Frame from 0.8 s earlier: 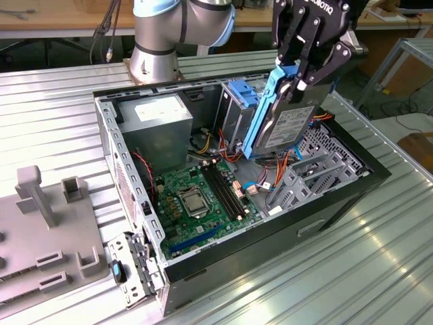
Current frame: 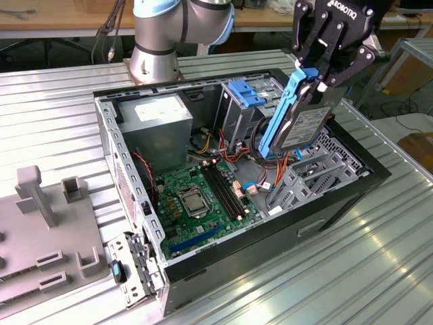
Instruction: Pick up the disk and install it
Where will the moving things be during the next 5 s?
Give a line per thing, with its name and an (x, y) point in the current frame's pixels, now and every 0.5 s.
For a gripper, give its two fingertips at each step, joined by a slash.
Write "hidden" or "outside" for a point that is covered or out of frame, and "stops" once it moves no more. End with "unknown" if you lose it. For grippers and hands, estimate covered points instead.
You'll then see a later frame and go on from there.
hard disk in blue caddy: (303, 114) (314, 117) (323, 121) (328, 123) (330, 124) (332, 125) (334, 127) (335, 130) (336, 133) stops
gripper: (301, 90)/(313, 102) (313, 93)/(325, 105) (323, 97)/(335, 108) (329, 99)/(342, 110) (332, 100)/(345, 111) (333, 101)/(345, 113) (335, 102)/(348, 114) (338, 107)/(351, 119) (339, 109)/(351, 121) stops

